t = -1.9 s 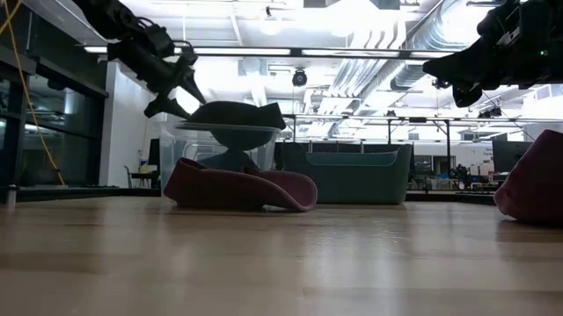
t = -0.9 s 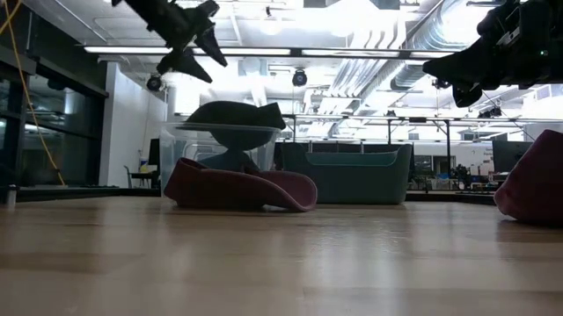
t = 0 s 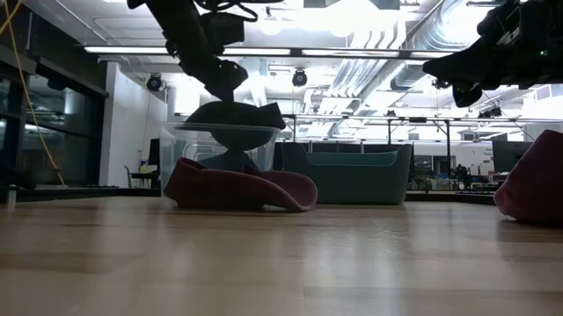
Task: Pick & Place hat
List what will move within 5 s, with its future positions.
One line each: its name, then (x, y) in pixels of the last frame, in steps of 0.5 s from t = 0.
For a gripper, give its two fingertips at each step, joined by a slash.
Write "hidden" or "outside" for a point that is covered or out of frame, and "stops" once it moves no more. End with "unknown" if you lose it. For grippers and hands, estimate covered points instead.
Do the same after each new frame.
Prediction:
dark teal cap: (236, 124) (236, 124) (234, 124) (230, 125) (228, 127) (226, 129) (222, 141) (222, 142) (218, 154) (216, 160) (216, 160)
robot's left gripper: (218, 88)/(233, 100) (211, 95)/(225, 108) (212, 102)/(218, 107) (210, 106)/(210, 106) (209, 104)/(209, 104) (216, 104)/(216, 104) (215, 117)/(215, 117) (214, 113)/(216, 117) (213, 90)/(221, 103) (214, 77)/(229, 87) (215, 95)/(234, 96)

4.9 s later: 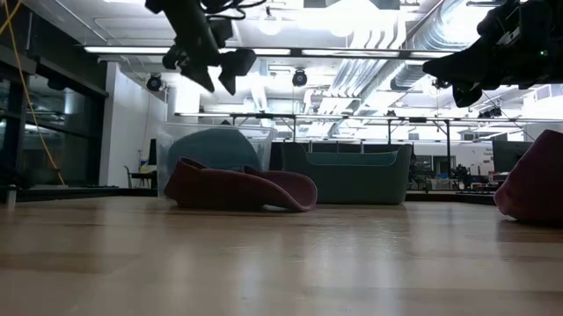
robot's left gripper: (216, 89)/(234, 91) (239, 99)/(256, 88) (246, 103)/(259, 87) (223, 104)/(231, 83) (190, 119)/(193, 100) (164, 140)/(163, 133) (163, 151)/(157, 152) (165, 154)/(158, 157) (177, 165)/(172, 173) (184, 180)/(179, 187) (191, 177)/(189, 181)

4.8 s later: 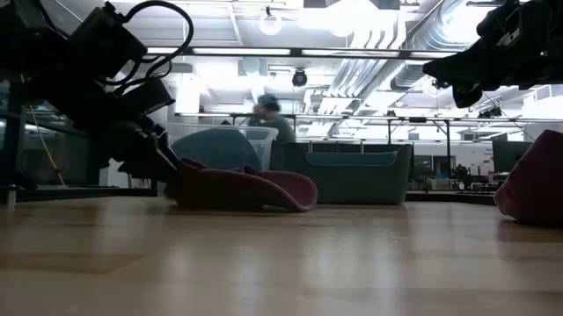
maroon visor hat: (238, 188) (238, 188) (239, 187) (239, 186) (262, 172) (260, 154) (263, 130) (287, 82) (290, 67) stops
robot's left gripper: (192, 176)/(188, 183) (188, 182)/(188, 182) (187, 183)/(187, 183) (190, 180)/(190, 180) (222, 143)/(222, 143) (236, 114)/(236, 114) (254, 73)/(254, 73) (270, 33)/(270, 33) (273, 17)/(273, 17) stops
robot's right gripper: (423, 66)/(423, 66) (423, 66)/(423, 66) (423, 66)/(423, 66) (423, 66)/(423, 66) (423, 66)/(423, 66) (417, 74)/(416, 78) (406, 61)/(401, 86) (373, 66)/(371, 88) (343, 66)/(346, 95) (334, 87)/(340, 116) (331, 79)/(336, 108)

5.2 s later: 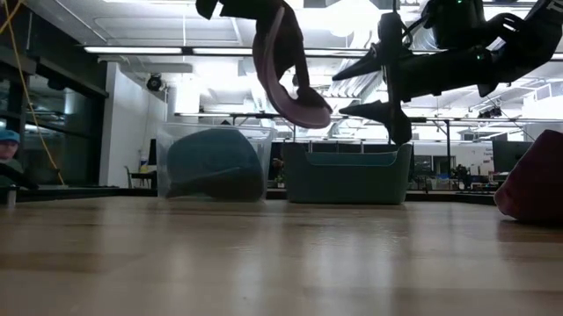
maroon visor hat: (286, 68) (283, 68) (279, 69) (281, 69) (280, 69) (279, 71) (278, 84) (275, 100) (273, 113) (275, 115) (279, 112)
robot's left gripper: (273, 15)/(273, 15) (274, 14)/(274, 14) (274, 14)/(274, 14) (273, 16)/(273, 16) (273, 17)/(273, 17) (272, 18)/(272, 18) (269, 21)/(271, 25) (255, 20)/(260, 29) (219, 23)/(223, 20) (177, 46)/(178, 28) (167, 62)/(163, 33)
robot's right gripper: (331, 78)/(336, 108) (325, 82)/(332, 116) (280, 84)/(289, 119) (280, 95)/(291, 126) (283, 104)/(288, 117) (285, 108)/(285, 110) (285, 110)/(286, 111) (287, 114)/(287, 115) stops

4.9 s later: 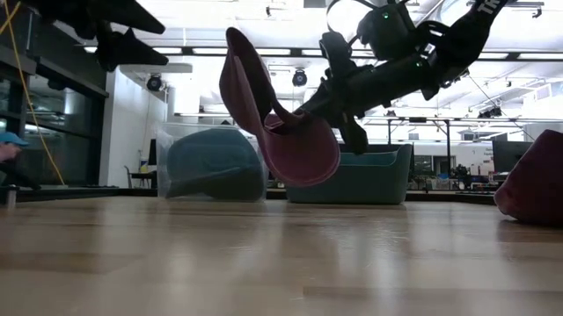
maroon visor hat: (275, 115) (296, 101) (316, 88) (327, 85) (334, 88) (329, 98) (322, 98) (330, 113) (337, 129) (340, 142) (344, 152)
robot's left gripper: (169, 59)/(166, 31) (157, 76)/(153, 46) (151, 89)/(147, 60) (149, 105)/(145, 77) (148, 109)/(145, 82) (144, 117)/(141, 93) (143, 117)/(136, 91) stops
robot's right gripper: (287, 116)/(288, 117) (296, 95)/(296, 96) (325, 73)/(325, 74) (332, 60)/(332, 60) (343, 63)/(343, 64) (330, 90)/(331, 90) (319, 78)/(320, 78) (321, 101)/(321, 101) (327, 118)/(327, 118) (326, 135)/(326, 135) (325, 139)/(325, 139)

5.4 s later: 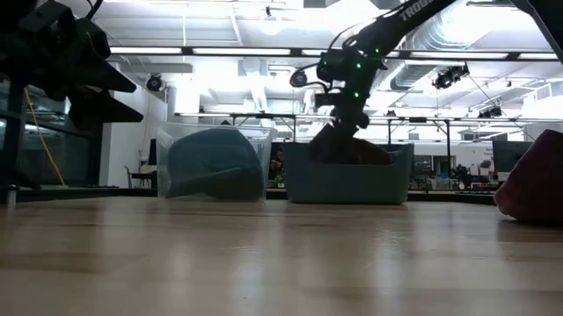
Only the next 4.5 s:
maroon visor hat: (348, 159) (349, 164) (350, 170) stops
robot's right gripper: (332, 155)/(332, 155) (327, 160)/(326, 159) (326, 160)/(325, 157) (331, 158)/(330, 152) (334, 131)/(333, 127) (341, 105)/(341, 110) (357, 87)/(357, 102) (376, 52)/(371, 76) (408, 25)/(401, 52) (420, 21)/(414, 57)

